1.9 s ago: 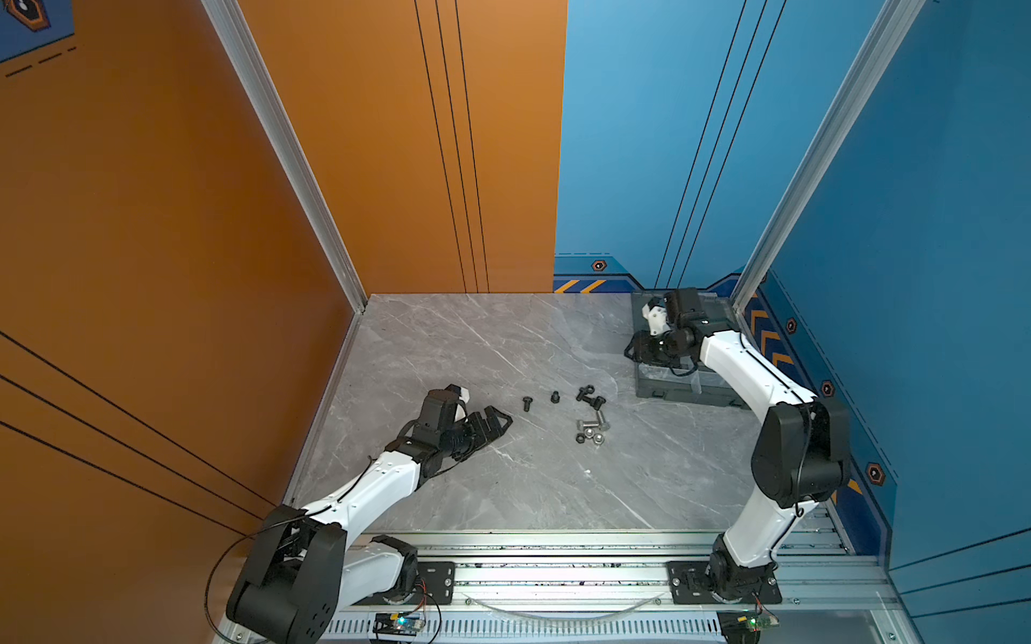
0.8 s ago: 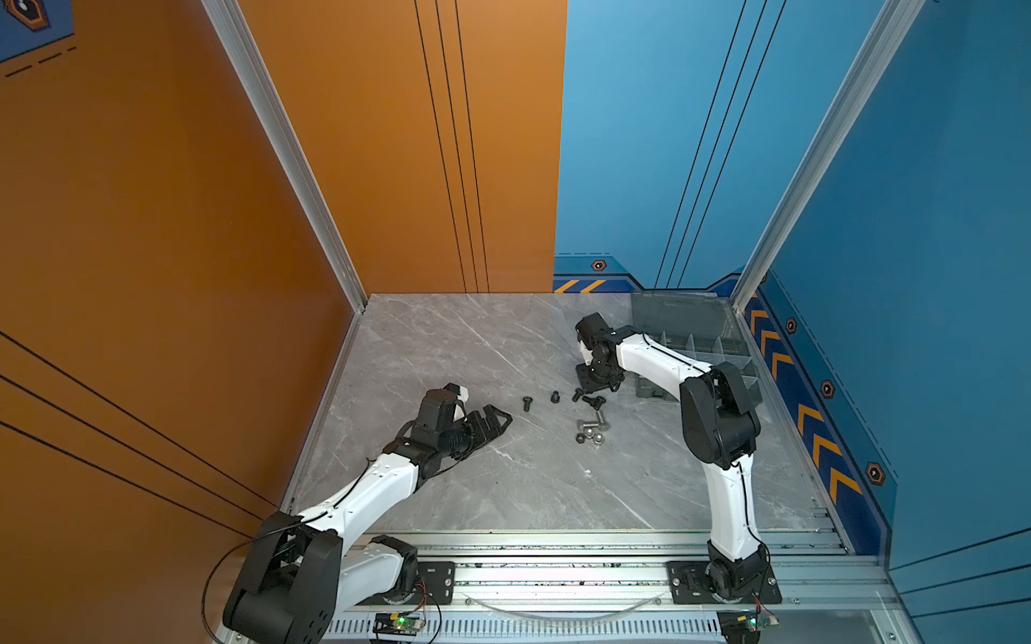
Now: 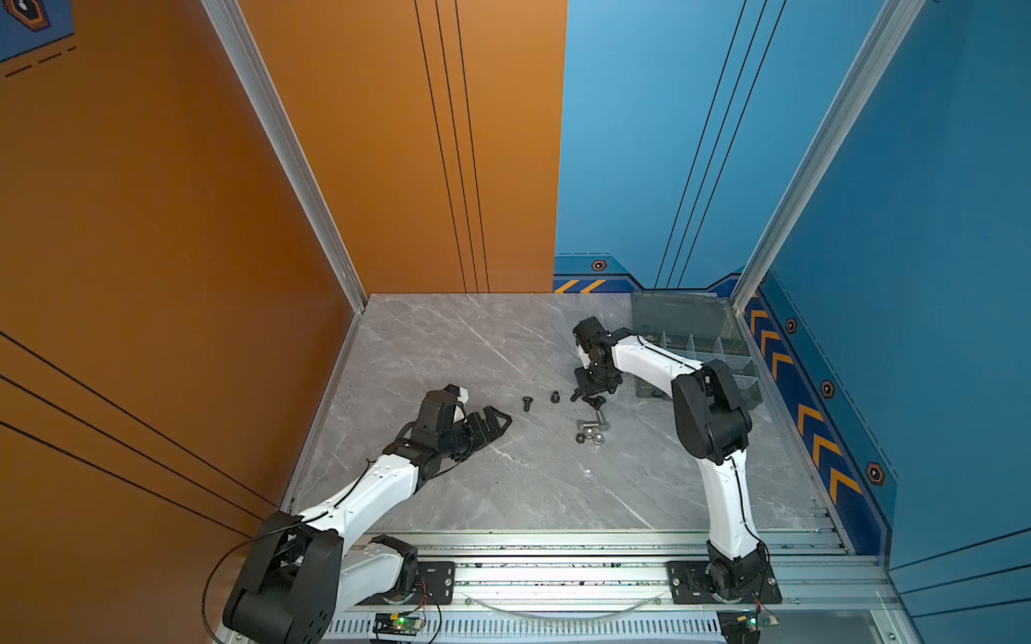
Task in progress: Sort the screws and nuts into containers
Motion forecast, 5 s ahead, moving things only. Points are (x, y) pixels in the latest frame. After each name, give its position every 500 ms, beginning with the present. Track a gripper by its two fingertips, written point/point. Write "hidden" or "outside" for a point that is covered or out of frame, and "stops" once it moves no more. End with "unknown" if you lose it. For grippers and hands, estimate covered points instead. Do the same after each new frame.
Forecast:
robot's left gripper: (484, 438)/(511, 420) (484, 438)/(511, 420) (483, 437)/(509, 418) (492, 438)/(520, 418) (500, 430)/(529, 410) (520, 414)/(547, 395) (517, 408)/(543, 390) (508, 415)/(534, 397) stops
robot's right gripper: (586, 392)/(597, 389) (588, 390)/(594, 389) (619, 358)/(624, 359) (677, 343)/(682, 346) (683, 352)/(689, 355) (680, 356)/(691, 362) (658, 359)/(675, 364) (598, 416)/(616, 418) (578, 431)/(599, 435) (567, 435)/(588, 440) (563, 435)/(582, 439)

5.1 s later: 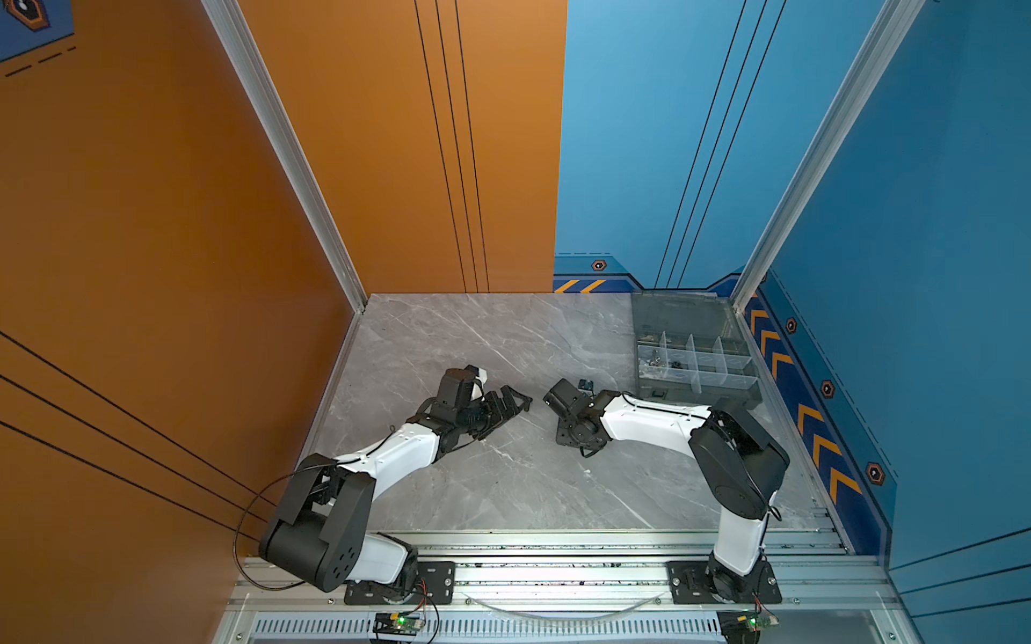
robot's right gripper: (565, 435)/(584, 439) (569, 435)/(583, 437) (572, 436)/(579, 436) (603, 384)/(610, 385) (682, 352)/(689, 355) (689, 357)/(695, 360) (681, 357)/(687, 360) (675, 348)/(690, 355) (655, 344)/(673, 350) (610, 414)/(628, 416) (594, 436)/(614, 435)

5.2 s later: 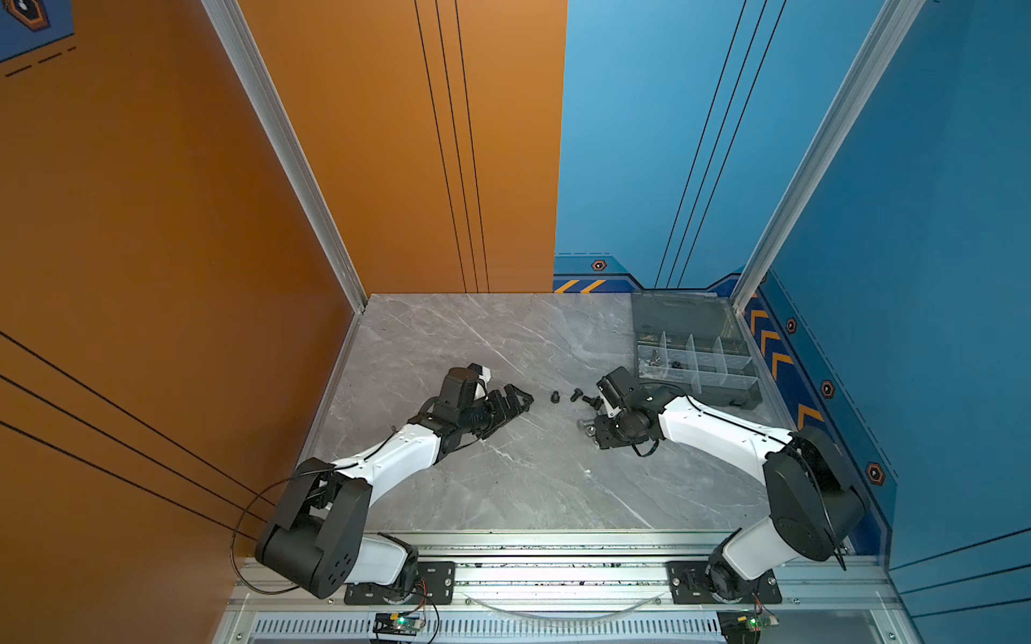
robot's right gripper: (597, 439)/(616, 436) (595, 441)/(611, 436) (592, 441)/(606, 436) (591, 440)/(600, 437) (592, 441)/(600, 439) (615, 410)/(623, 409) (706, 356)/(714, 360) (710, 351)/(717, 355) (701, 358)/(714, 365) (691, 347)/(707, 356) (615, 413)/(633, 416)

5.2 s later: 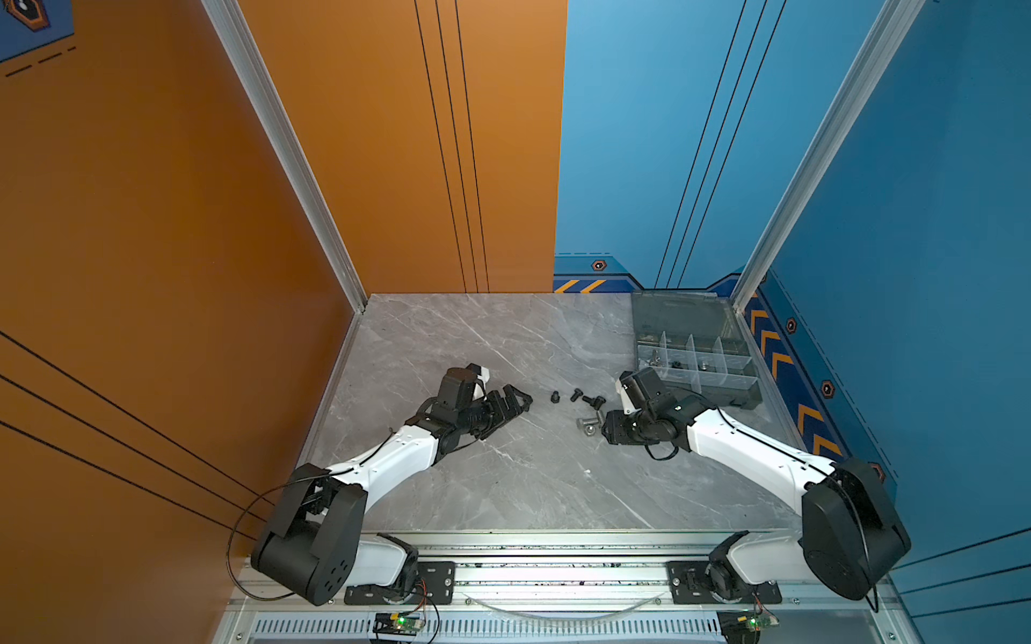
robot's right gripper: (603, 431)/(622, 432) (591, 442)/(610, 441) (583, 434)/(601, 433) (580, 432)/(597, 430) (579, 433)/(588, 432) (582, 434)/(590, 433) (631, 397)/(639, 399) (707, 359)/(715, 363) (706, 354)/(713, 358) (700, 361)/(712, 368) (700, 350)/(717, 360)

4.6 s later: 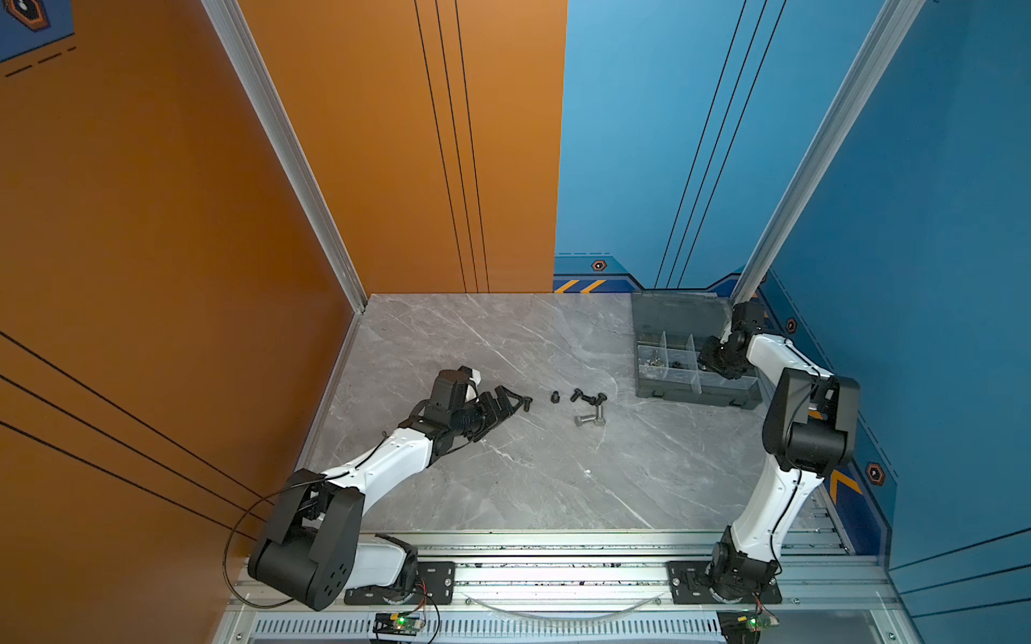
robot's right gripper: (699, 359)/(714, 368) (699, 343)/(716, 353) (650, 378)/(669, 385) (630, 414)/(650, 421) (617, 419)/(637, 425) (597, 414)/(618, 419) (592, 411)/(612, 415) (591, 415)/(609, 418) stops

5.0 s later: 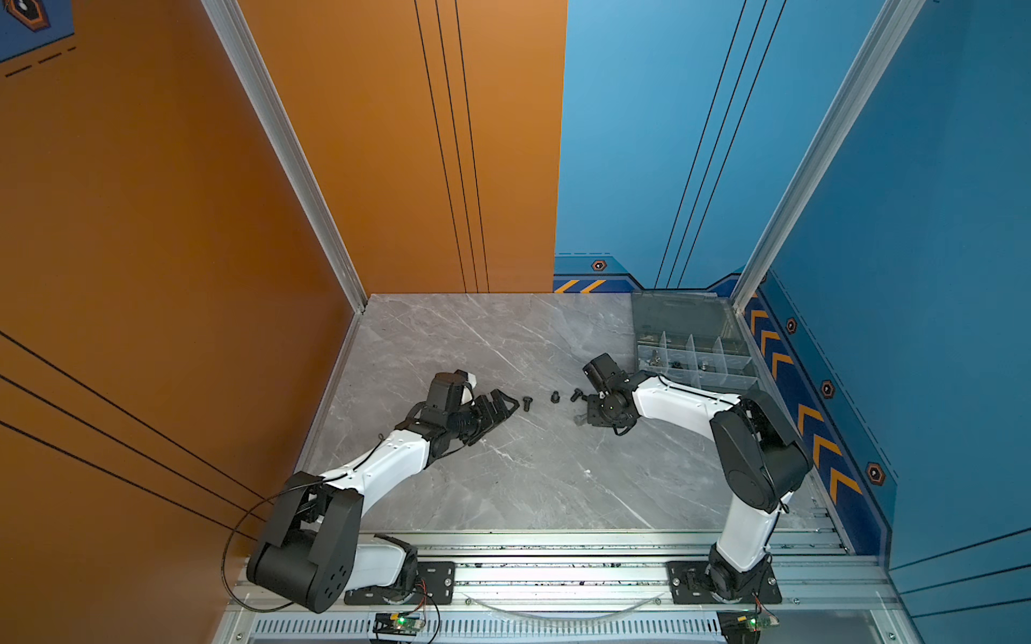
robot's right gripper: (596, 419)/(606, 419) (596, 424)/(608, 424) (610, 413)/(617, 413) (660, 380)/(667, 382) (660, 381)/(667, 384) (656, 379)/(663, 381) (654, 381)/(661, 384) (652, 374)/(667, 379) (615, 382)/(632, 387) (581, 408)/(601, 415) (577, 408)/(596, 416)

